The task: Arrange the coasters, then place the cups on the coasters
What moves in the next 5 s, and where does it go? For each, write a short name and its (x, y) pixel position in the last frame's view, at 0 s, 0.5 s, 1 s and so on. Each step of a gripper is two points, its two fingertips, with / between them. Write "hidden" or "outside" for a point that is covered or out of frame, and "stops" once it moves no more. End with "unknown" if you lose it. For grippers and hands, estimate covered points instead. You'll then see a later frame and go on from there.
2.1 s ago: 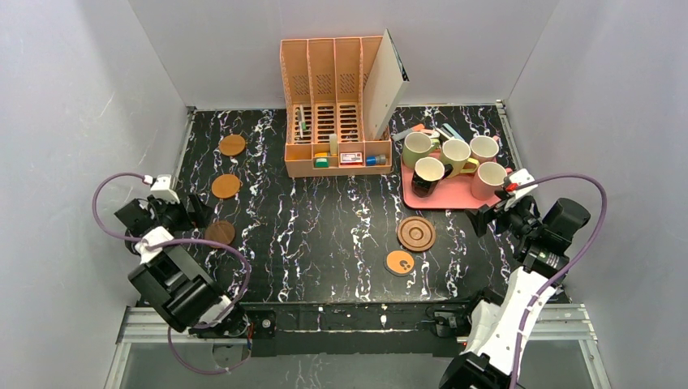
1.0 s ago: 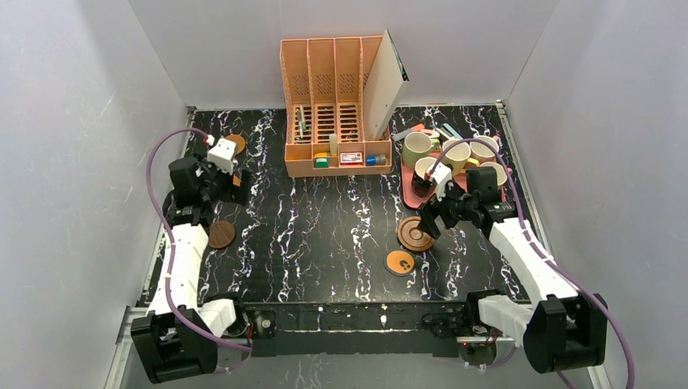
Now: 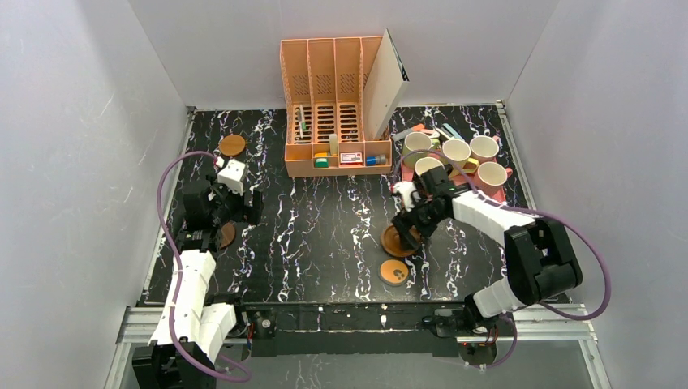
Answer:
large ringed wooden coaster: (400, 240) (373, 248) (369, 249) (369, 249) (350, 249) (317, 248) (288, 245) (278, 237) (276, 233) stops
left gripper: (255, 224)/(259, 206) (274, 225)/(283, 208) (331, 237)/(345, 225) (361, 249)/(382, 238) (344, 253)/(370, 240) (311, 253)/(336, 238) (283, 250)/(306, 233) (273, 243)/(297, 224) (271, 240)/(294, 221) (271, 242)/(294, 223) (288, 243)/(312, 225)
right gripper: (411, 248)/(396, 229) (401, 243)/(382, 224) (414, 222)/(398, 204) (420, 213)/(406, 194) (420, 215)/(406, 197) (420, 218)/(405, 200) (419, 220)/(404, 203) (419, 220)/(404, 203) (418, 223)/(402, 207) (416, 229)/(398, 214) (412, 241)/(392, 226)

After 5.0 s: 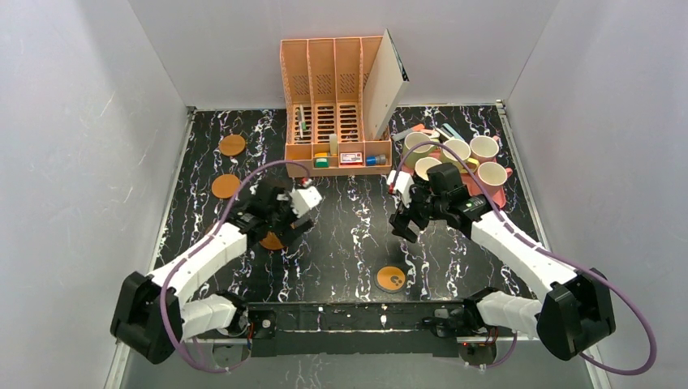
small orange printed coaster: (391, 278) (391, 278) (391, 278) (391, 278) (391, 278) (391, 278) (389, 277) (389, 276) (380, 259) (374, 247) (374, 244)
left gripper: (288, 243)/(312, 225) (328, 263)/(352, 250) (366, 281)/(390, 273) (385, 289)/(411, 283) (388, 292)/(416, 286) (391, 292)/(419, 285) (393, 289)/(420, 283) (393, 291)/(420, 284) (373, 272)/(397, 264) (362, 260)/(389, 250) (368, 259)/(399, 246)
right gripper: (412, 241)/(392, 226) (423, 229)/(405, 211) (435, 216)/(418, 196) (441, 210)/(425, 188) (441, 210)/(425, 188) (441, 210)/(425, 188) (441, 210)/(425, 188) (442, 209)/(426, 186) stops

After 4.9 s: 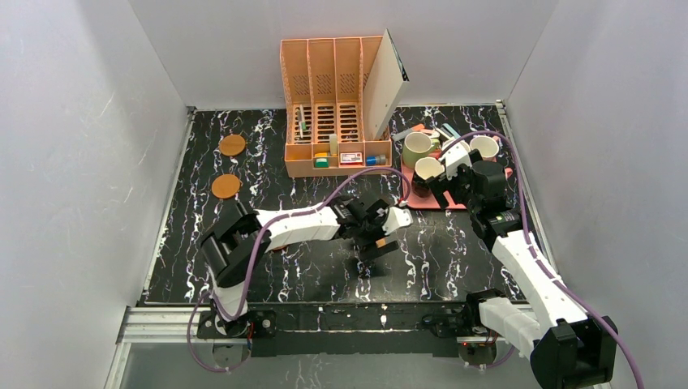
small orange printed coaster: (374, 244) (373, 243) (371, 242) (362, 237) hidden hidden (352, 231) (350, 231) hidden hidden hidden
left gripper: (367, 259)/(397, 246) (380, 258)/(410, 244) (383, 257)/(413, 243) (366, 251)/(394, 236) (357, 248)/(383, 233) (363, 243)/(388, 227) (367, 240)/(391, 223) (358, 243)/(383, 226) (351, 245)/(375, 230) (350, 244)/(374, 230) (354, 240)/(378, 225)

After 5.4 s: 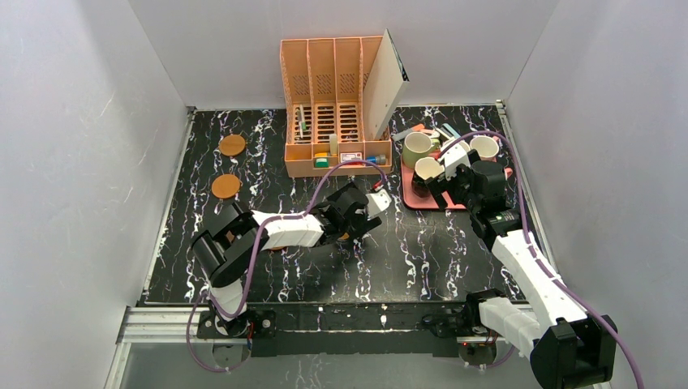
left gripper: (357, 236)/(381, 221) (352, 240)/(376, 225) (348, 243)/(372, 229) (344, 237)/(367, 223) (340, 228)/(363, 215) (338, 228)/(361, 214) (336, 230)/(361, 215) (316, 227)/(337, 209) (282, 219)/(295, 198) (269, 225)/(278, 202) (268, 246)/(280, 222)

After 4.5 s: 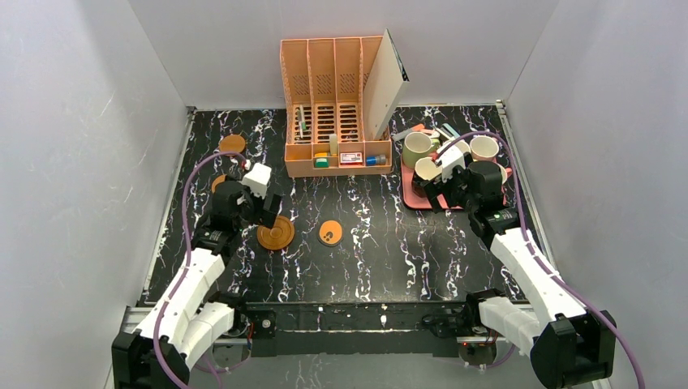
black mug with cream interior: (427, 176) (427, 176) (427, 176) (427, 176) (427, 176) (427, 176) (426, 176) (425, 175) (402, 183) (386, 199) (383, 204)
left gripper: (269, 227)/(278, 203) (268, 247)/(281, 223) stops
right gripper: (439, 211)/(424, 188) (438, 214)/(424, 191) (425, 166)/(411, 146) (422, 174)/(409, 151) (424, 178)/(412, 153) (425, 181)/(413, 158) (427, 183)/(415, 160) (427, 182)/(415, 159) (410, 189)/(398, 167) (395, 202)/(381, 180) (392, 205)/(377, 184)

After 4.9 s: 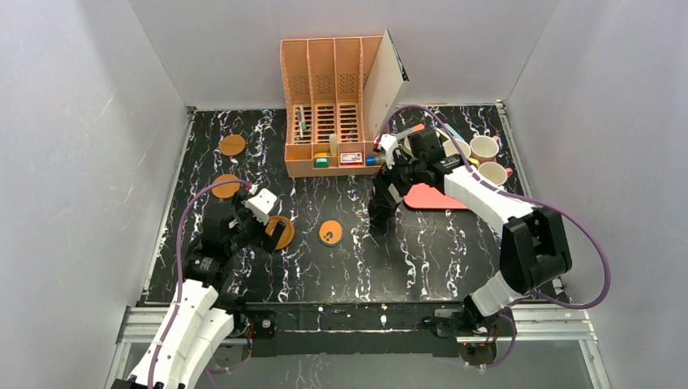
right gripper: (392, 205)/(377, 184) (389, 205)/(374, 184) (388, 206)/(373, 186) (393, 206)/(378, 191) (397, 200)/(382, 185) (401, 190)/(385, 170) (406, 193)/(389, 171) (412, 202)/(393, 182) (415, 201)/(396, 181) (417, 203)/(398, 184) (417, 215)/(394, 197)

